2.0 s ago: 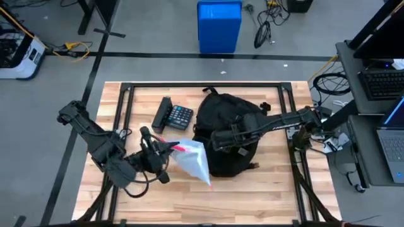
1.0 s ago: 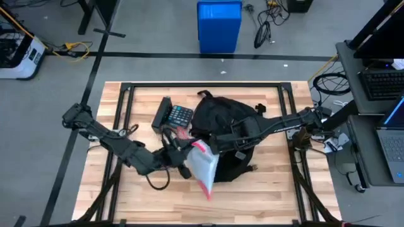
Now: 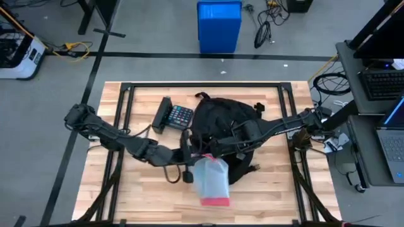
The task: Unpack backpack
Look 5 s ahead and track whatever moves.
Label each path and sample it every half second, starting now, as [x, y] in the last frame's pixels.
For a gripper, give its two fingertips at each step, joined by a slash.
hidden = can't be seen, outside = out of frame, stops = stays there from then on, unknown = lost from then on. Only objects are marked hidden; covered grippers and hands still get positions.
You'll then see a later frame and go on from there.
translucent pouch with pink trim: [210, 178] [210, 166] [204, 156] [203, 157] [203, 156] [203, 156] [203, 156] [203, 156] [203, 157] [205, 158] [207, 169]
black backpack: [225, 139] [232, 135] [240, 136] [240, 145] [241, 145] stops
left gripper: [208, 155]/[207, 157] [211, 145]/[211, 147] [212, 137]/[211, 139] [214, 139]/[213, 141] [214, 139]/[213, 141] [214, 139]/[213, 141] [214, 139]/[213, 141] [214, 139]/[213, 141] [215, 139]/[213, 142] [217, 141]/[216, 144] [215, 149]/[214, 152]
right gripper: [198, 146]/[198, 148] [200, 148]/[201, 150] [203, 150]/[203, 153] [203, 151]/[204, 155] [209, 154]/[208, 161] [226, 165]/[219, 172] [241, 177]/[230, 178] [241, 173]/[228, 174] [237, 166]/[224, 168] [237, 160]/[226, 163] [238, 160]/[227, 162]

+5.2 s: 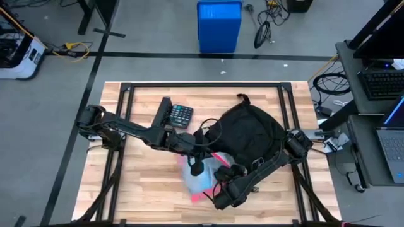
translucent pouch with pink trim: [208, 173] [208, 173] [208, 173] [208, 173] [208, 173] [207, 164] [207, 142] [209, 136] [212, 146] [214, 156] [214, 159]
black backpack: [243, 144] [243, 144] [243, 144] [243, 144] [241, 142] [238, 141] [235, 141] [234, 142] [235, 142] [238, 144] [238, 150]
left gripper: [214, 153]/[213, 155] [214, 150]/[213, 153] [214, 148]/[212, 151] [213, 146]/[212, 149] [212, 147]/[211, 149] [206, 144]/[205, 146] [195, 129]/[194, 131] [198, 127]/[198, 130] [209, 139]/[208, 142] [216, 150]/[215, 152] [219, 153]/[218, 156]
right gripper: [238, 160]/[227, 162] [237, 158]/[227, 161] [237, 155]/[226, 159] [236, 153]/[226, 158] [230, 147]/[223, 151] [229, 142]/[225, 145] [231, 140]/[228, 141] stops

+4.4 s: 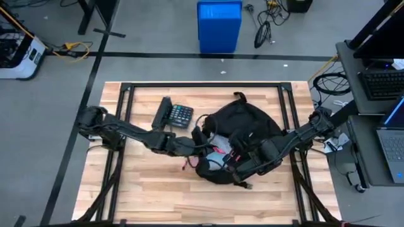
translucent pouch with pink trim: [214, 155] [214, 158] [214, 162] [213, 165] [208, 160] [209, 160] [210, 160] [215, 160] [222, 162] [226, 163] [222, 164]
black backpack: [238, 143] [238, 148] [239, 154] [239, 160] [238, 159] [238, 159] [239, 159] [240, 158] [239, 159] [239, 161] [236, 161]
left gripper: [216, 149]/[215, 151] [218, 153]/[217, 155] [221, 156]/[220, 159] [223, 160]/[222, 163] [193, 152]/[187, 159] [194, 151]/[193, 155] [197, 152]/[196, 155] [205, 154]/[204, 157] [217, 158]/[216, 161] [224, 160]/[223, 163] [205, 157]/[203, 161]
right gripper: [234, 138]/[231, 140] [231, 140]/[229, 142] [229, 141]/[226, 143] [226, 143]/[224, 145] [226, 143]/[224, 145] [226, 143]/[224, 145] [226, 143]/[224, 145] [226, 143]/[224, 145] [225, 145]/[223, 147] [224, 147]/[222, 149] [223, 147]/[221, 149]

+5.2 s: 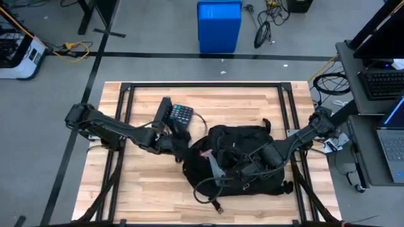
black rectangular box: [162, 115] [162, 115] [162, 115] [162, 115] [162, 115] [163, 115] [164, 115] [166, 122] [187, 153] [198, 165] [202, 161]
left gripper: [191, 151]/[189, 154] [174, 132]/[166, 133] [172, 121]/[159, 119] [171, 116]/[157, 112] [170, 116]/[157, 112] [171, 117]/[158, 111] [172, 117]/[160, 110] [172, 123]/[163, 114] [188, 158]/[183, 145] [201, 166]/[201, 153] [201, 161]/[210, 153]

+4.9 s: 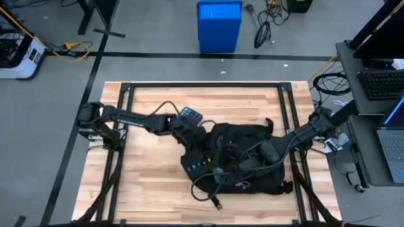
black rectangular box: [200, 162] [209, 157] [212, 158] [211, 163] [210, 165] [211, 165] [211, 165] [211, 165] [211, 165] hidden hidden
left gripper: [199, 162]/[208, 153] [209, 158]/[218, 150] [207, 155]/[221, 146] [194, 148]/[207, 141] [191, 154]/[196, 149] [196, 162]/[198, 158] [201, 164]/[202, 161] [203, 167]/[203, 164] [201, 173]/[201, 169] [207, 174]/[207, 171] [207, 173]/[206, 170]

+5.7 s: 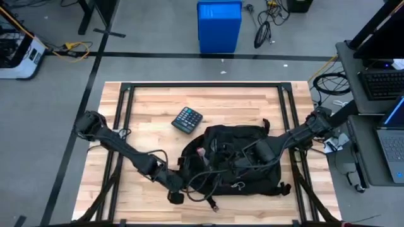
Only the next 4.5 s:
left gripper: [198, 180]/[198, 177] [208, 174]/[208, 171] [215, 161]/[215, 158] [212, 157]/[212, 154] [211, 155]/[212, 152] [214, 160]/[214, 156] [209, 160]/[209, 157] [198, 157]/[199, 154] [187, 153]/[188, 150] [187, 153]/[187, 150]

